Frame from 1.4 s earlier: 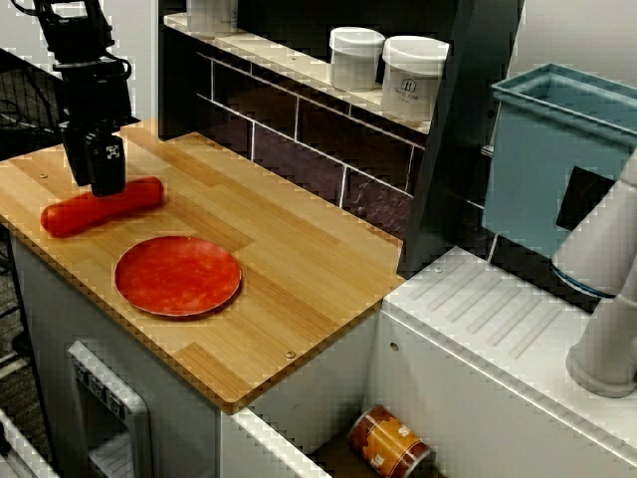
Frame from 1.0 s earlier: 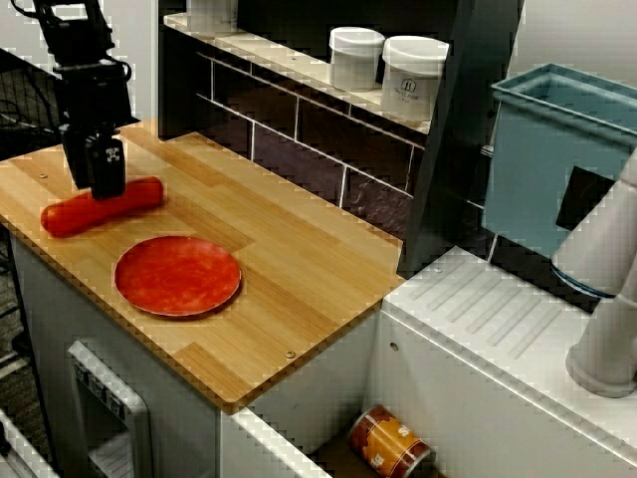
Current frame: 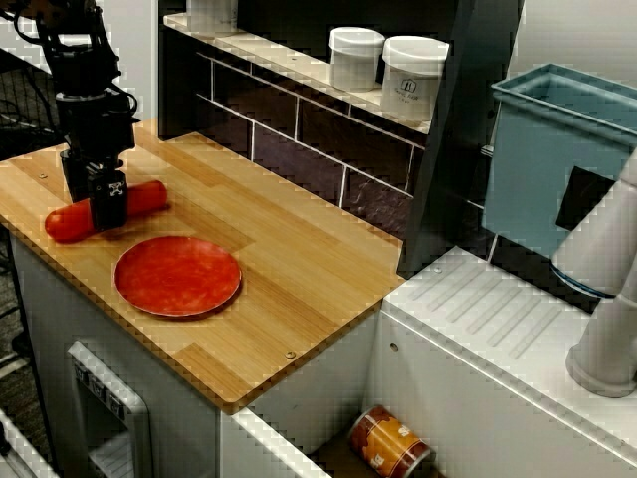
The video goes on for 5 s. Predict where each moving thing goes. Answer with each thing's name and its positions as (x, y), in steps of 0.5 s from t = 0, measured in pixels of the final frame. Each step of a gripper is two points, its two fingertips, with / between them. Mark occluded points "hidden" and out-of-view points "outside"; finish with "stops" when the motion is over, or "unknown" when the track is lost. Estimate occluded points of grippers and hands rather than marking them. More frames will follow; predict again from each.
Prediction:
red toy sausage: (107, 211) (96, 199) (86, 186) (84, 183) (111, 196) (167, 228) (183, 255) (164, 260) (162, 264) stops
black robot gripper: (111, 226)/(85, 202) (109, 212)/(85, 191) (107, 199)/(86, 181) (110, 196)/(91, 178) (137, 212)/(120, 192) (193, 245)/(178, 222) (203, 266)/(188, 242) (173, 255)/(156, 233) (123, 216)/(111, 200) (83, 196)/(86, 179) (116, 223)/(112, 205)

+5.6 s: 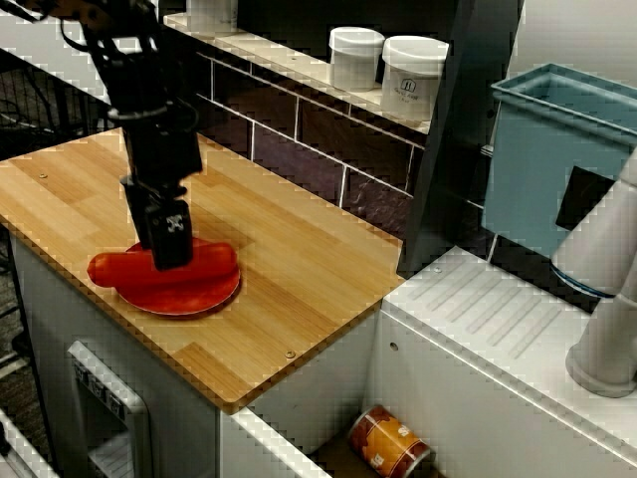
red toy sausage: (162, 266) (162, 267) (146, 240) (104, 170) (82, 125) (92, 115) (112, 147) (132, 182) (135, 189) stops
black robot gripper: (174, 266)/(154, 246) (187, 280)/(168, 253) (179, 259)/(161, 231) (139, 186)/(124, 165) (118, 137)/(103, 120) (124, 125)/(108, 110) (139, 157)/(119, 138) (143, 183)/(116, 166) (129, 173)/(108, 168) (127, 173)/(109, 164) (126, 172)/(109, 161)

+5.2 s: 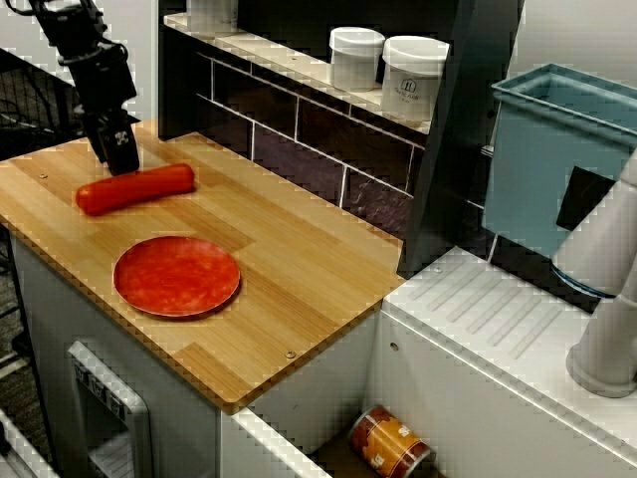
red toy sausage: (135, 189) (139, 193) (142, 197) (146, 200) (146, 200) (146, 201) (147, 201) (142, 198) (112, 176) (87, 154) (109, 193)
black robot gripper: (125, 172)/(110, 159) (122, 160)/(107, 149) (118, 149)/(104, 139) (114, 137)/(101, 129) (125, 156)/(109, 149) (140, 180)/(120, 172) (147, 199)/(127, 185) (144, 209)/(126, 191) (112, 187)/(98, 170) (82, 167)/(73, 148) (103, 210)/(93, 187)

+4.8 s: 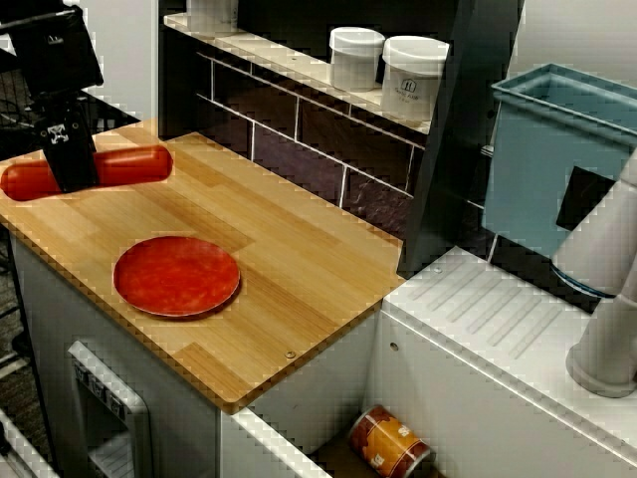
red toy sausage: (87, 172) (141, 218) (173, 240) (183, 249) (185, 253) (188, 258) (188, 259) (188, 259) (188, 259) (188, 259) (178, 232)
black robot gripper: (80, 188)/(71, 166) (134, 236)/(123, 212) (169, 258)/(156, 235) (161, 249)/(149, 228) (133, 223)/(123, 206) (106, 196)/(98, 184) (125, 212)/(115, 197) (157, 237)/(144, 218) (188, 263)/(173, 240) (195, 274)/(179, 250) (180, 248)/(166, 224)

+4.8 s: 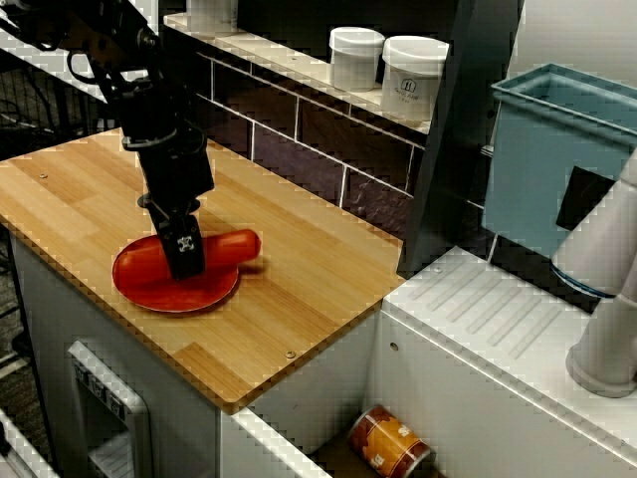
red toy sausage: (187, 259) (165, 191) (115, 116) (105, 133) (113, 174) (137, 189) (144, 196) stops
black robot gripper: (189, 276)/(174, 251) (166, 206)/(153, 184) (116, 131)/(102, 115) (107, 148)/(93, 131) (113, 174)/(97, 160) (112, 167)/(98, 156) (101, 136)/(89, 129) (96, 121)/(84, 116) (104, 131)/(91, 124) (134, 166)/(117, 157) (146, 172)/(129, 161)

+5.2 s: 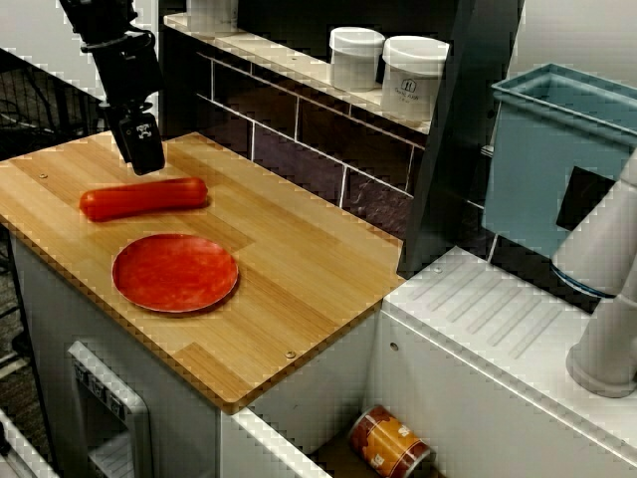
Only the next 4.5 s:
red toy sausage: (144, 199) (144, 199) (146, 199) (146, 184) (125, 132) (115, 158) (145, 214) (165, 244) (179, 256) (190, 265)
black robot gripper: (149, 171)/(132, 159) (142, 197)/(122, 181) (149, 211)/(131, 192) (149, 196)/(132, 177) (125, 142)/(112, 125) (112, 172)/(101, 152) (142, 233)/(130, 210) (153, 253)/(141, 231) (150, 248)/(138, 228) (148, 243)/(136, 225)

